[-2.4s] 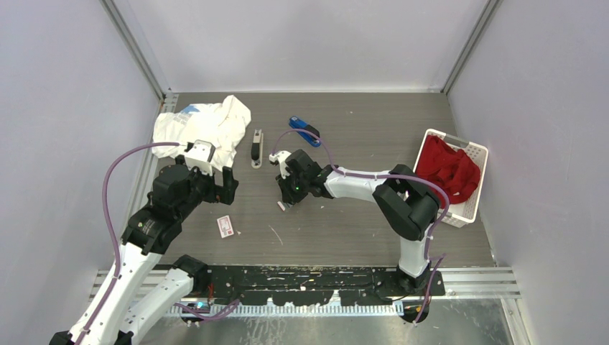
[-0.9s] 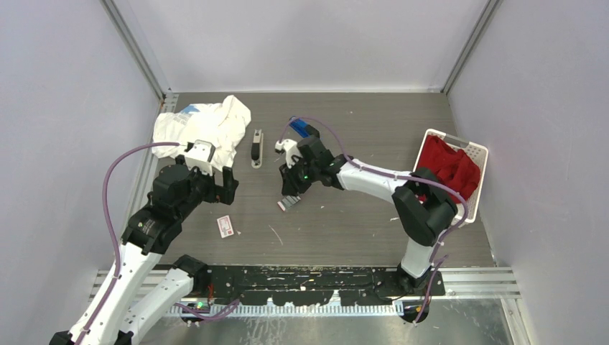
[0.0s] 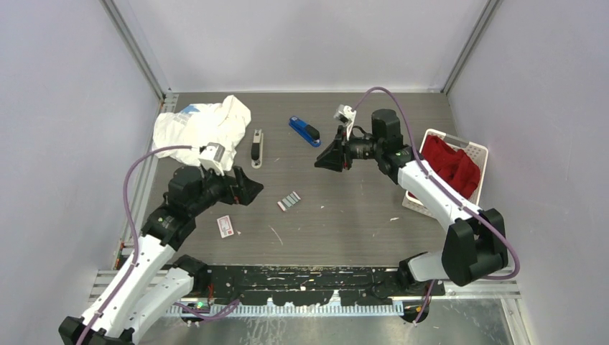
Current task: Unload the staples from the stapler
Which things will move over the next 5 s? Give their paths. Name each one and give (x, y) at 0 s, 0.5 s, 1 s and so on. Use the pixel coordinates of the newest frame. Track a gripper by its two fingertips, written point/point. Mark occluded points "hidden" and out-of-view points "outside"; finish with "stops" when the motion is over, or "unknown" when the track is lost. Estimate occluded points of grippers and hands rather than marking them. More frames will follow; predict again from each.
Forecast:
small tray of silver staples: (288, 201) (288, 201) (288, 201) (288, 201) (288, 201) (289, 201) (295, 200) (302, 201) stops
robot's left gripper: (239, 180)/(262, 184) (255, 205)/(268, 199) (258, 209)/(269, 203) (259, 211)/(268, 207) (263, 212)/(268, 209) (274, 208)/(279, 206) (281, 200)/(285, 199) (293, 201)/(297, 200) (279, 192)/(289, 190) (239, 205)/(258, 202) (219, 215)/(245, 207)

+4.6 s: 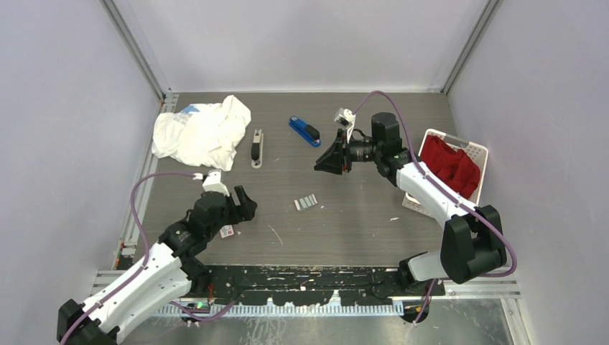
red and white staple box sleeve: (225, 226) (225, 226) (225, 226) (225, 227) hidden hidden (248, 209) (248, 209) (255, 210) (263, 210) (266, 211)
robot's left gripper: (234, 206)/(255, 203) (215, 218)/(242, 208) (209, 225)/(229, 211) (219, 229)/(233, 218) (245, 219)/(258, 211) (256, 207)/(274, 208) (230, 211)/(250, 207) (236, 212)/(248, 208) (246, 214)/(252, 211) (257, 214)/(264, 213) (257, 185)/(271, 184)

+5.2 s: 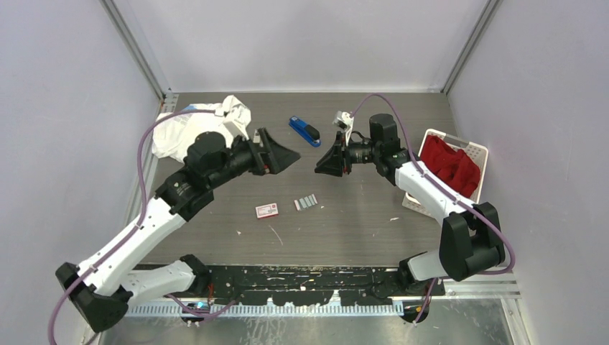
red and white staple box sleeve: (266, 211) (266, 211) (266, 211) (266, 211) (266, 211) (266, 211) (266, 211) (269, 210) (275, 210) (279, 209) (281, 208)
robot's left gripper: (280, 154)/(298, 153) (302, 138)/(324, 134) (289, 168)/(313, 178) (241, 204)/(263, 204) (249, 213)/(261, 209) (252, 208)/(264, 204) (253, 210)/(264, 206) (257, 211)/(266, 208) (266, 211)/(274, 209) (270, 209)/(277, 208) (271, 209)/(278, 207)
robot's right gripper: (315, 169)/(317, 164) (315, 172)/(317, 167) (316, 173)/(318, 168) (324, 201)/(320, 177) (322, 215)/(314, 192) (312, 216)/(303, 196) (310, 211)/(304, 195) (307, 211)/(303, 201) stops

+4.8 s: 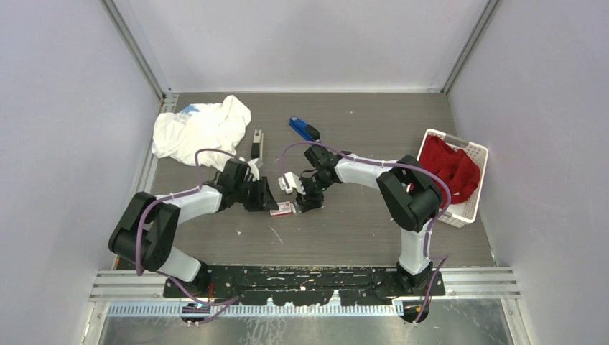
robot's left gripper: (271, 209)/(278, 207) (271, 209)/(278, 208) (271, 209)/(278, 208) (271, 209)/(278, 208) (264, 211)/(276, 210) (256, 209)/(269, 207) (259, 208)/(272, 206) (263, 207)/(273, 206) (264, 207)/(274, 206) (265, 207)/(274, 206) (260, 211)/(271, 209)

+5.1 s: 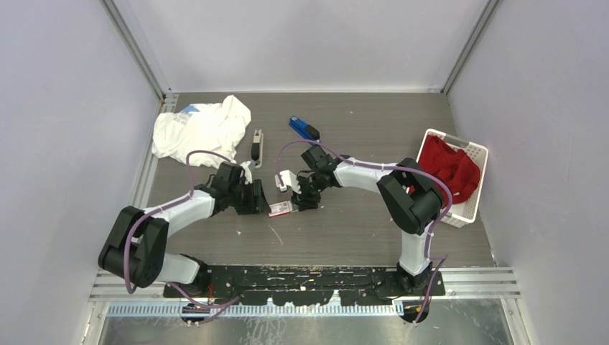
robot's left gripper: (259, 212)/(270, 210) (264, 213)/(271, 212) (268, 212)/(272, 212) (270, 213)/(273, 212) (272, 215)/(275, 215) stops

